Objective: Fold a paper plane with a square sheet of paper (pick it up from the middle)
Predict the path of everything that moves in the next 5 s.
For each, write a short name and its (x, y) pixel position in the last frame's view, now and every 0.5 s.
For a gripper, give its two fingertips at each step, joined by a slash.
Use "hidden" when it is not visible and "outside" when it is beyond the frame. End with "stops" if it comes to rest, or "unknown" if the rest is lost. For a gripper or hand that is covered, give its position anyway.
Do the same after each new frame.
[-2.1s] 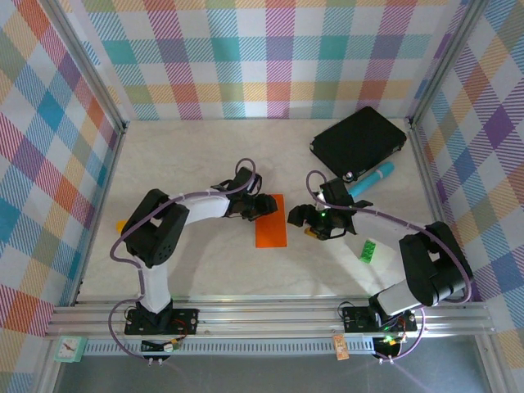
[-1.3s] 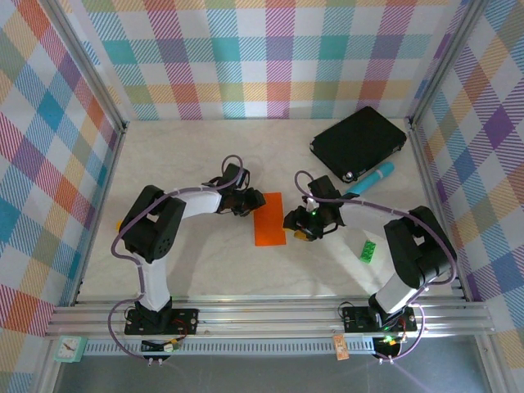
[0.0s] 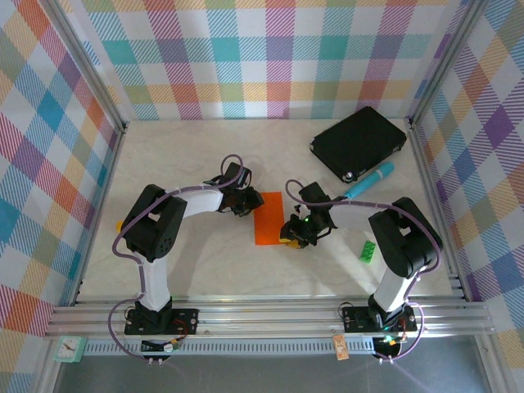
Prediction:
robot's right gripper: (280, 241)/(286, 244) (277, 235)/(282, 238) (281, 236)/(282, 237) (283, 240)/(284, 240) (271, 227)/(271, 227) (267, 225)/(267, 225) stops

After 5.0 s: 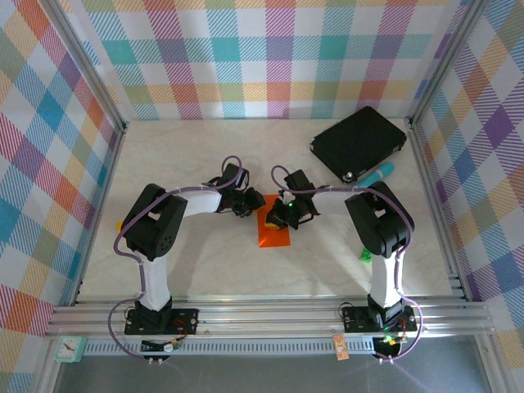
robot's left gripper: (259, 208)/(263, 205) (259, 208)/(263, 205) (259, 208)/(263, 205) (259, 208)/(263, 205) (259, 208)/(263, 205) (251, 208)/(257, 204) (236, 209)/(241, 205) (250, 214)/(250, 214) (259, 223)/(259, 222) stops

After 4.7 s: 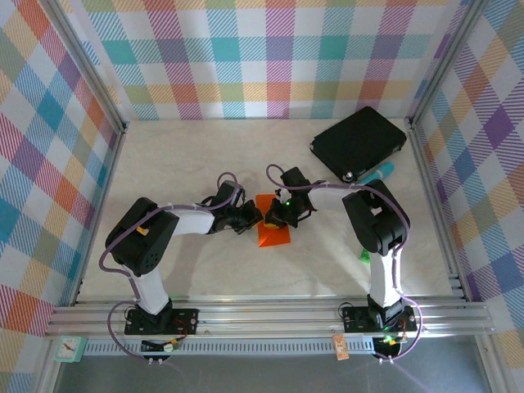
robot's left gripper: (262, 219)/(263, 219) (261, 222)/(261, 222) (262, 221)/(262, 221) (262, 222)/(262, 222) (262, 222)/(262, 222) (262, 222)/(262, 222) (262, 222)/(262, 222) (264, 222)/(265, 222) (263, 222)/(263, 222) (268, 232)/(268, 232) (271, 234)/(271, 233)
robot's right gripper: (266, 226)/(266, 226) (268, 226)/(268, 226) (268, 224)/(269, 224) (276, 227)/(277, 227) (272, 218)/(273, 219) (278, 221)/(278, 221) (289, 213)/(289, 213) (274, 224)/(274, 224) stops

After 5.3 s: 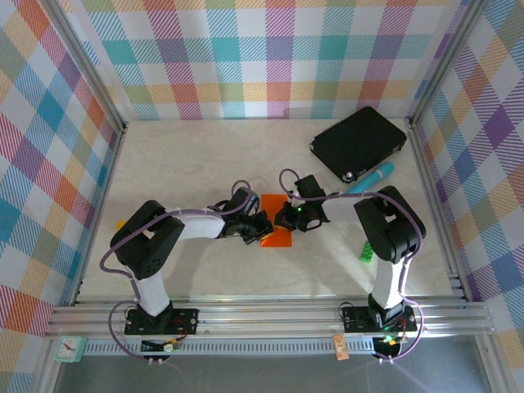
robot's left gripper: (273, 232)/(273, 232) (273, 234)/(273, 234) (262, 244)/(262, 244) (252, 240)/(252, 240) (264, 238)/(265, 238) (264, 238)/(264, 238) (264, 238)/(264, 238) (263, 239)/(263, 239) (262, 234)/(266, 231) (264, 221)/(270, 216) (261, 220)/(266, 217)
robot's right gripper: (274, 226)/(274, 226) (274, 227)/(274, 227) (275, 227)/(275, 227) (274, 225)/(274, 226) (275, 225)/(275, 225) (272, 226)/(273, 226) (269, 233)/(269, 233) (288, 217)/(288, 217) (293, 209)/(296, 211) (284, 219)/(291, 226) (282, 223)/(287, 228)

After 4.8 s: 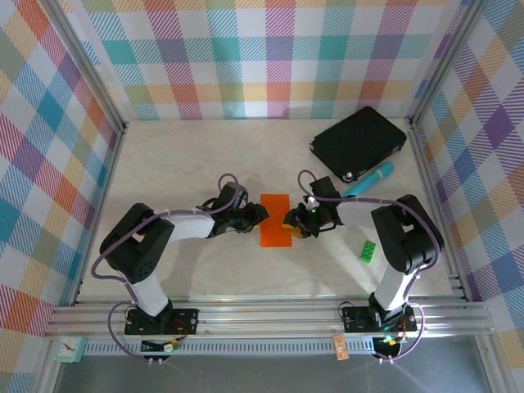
orange folded paper: (276, 220) (277, 220) (276, 219) (276, 219) (276, 219) (276, 219) (275, 219) (272, 213) (267, 205) (262, 196) (260, 195)
robot's left gripper: (262, 220)/(267, 216) (260, 220)/(265, 216) (261, 213)/(262, 213) (265, 219)/(266, 218) (261, 222)/(262, 221) (261, 223)/(262, 222) (261, 223)/(261, 222) (260, 223)/(261, 222) (239, 216)/(244, 212) (236, 211)/(248, 197) (252, 205)/(258, 196)
robot's right gripper: (283, 225)/(289, 231) (283, 224)/(287, 228) (283, 223)/(287, 227) (283, 223)/(287, 227) (282, 223)/(286, 226) (281, 222)/(285, 226) (278, 223)/(282, 226) (275, 222)/(278, 225) (278, 219)/(278, 220) (268, 197)/(268, 197) (260, 197)/(261, 197)

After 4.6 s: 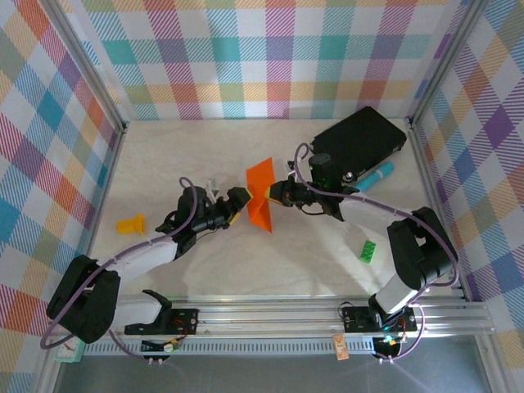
orange folded paper: (261, 194) (260, 195) (258, 196) (256, 196) (229, 198) (202, 200) (219, 208) (236, 213) (239, 214) (239, 213) (252, 219)
robot's left gripper: (240, 210)/(252, 196) (252, 203)/(257, 195) (244, 201)/(247, 196) (245, 200)/(246, 198) (235, 202)/(235, 202) (198, 198)/(198, 198) (219, 203)/(219, 203) (250, 214)/(260, 214) (212, 214)/(233, 206) (195, 226)/(219, 211) (199, 226)/(222, 211)
robot's right gripper: (264, 195)/(265, 196) (261, 197)/(261, 198) (262, 200)/(263, 201) (262, 200)/(263, 202) (273, 191)/(287, 201) (285, 191)/(304, 201) (295, 190)/(315, 201) (302, 196)/(321, 207) (270, 213)/(278, 216) (246, 220)/(253, 222) (257, 226)/(264, 228)

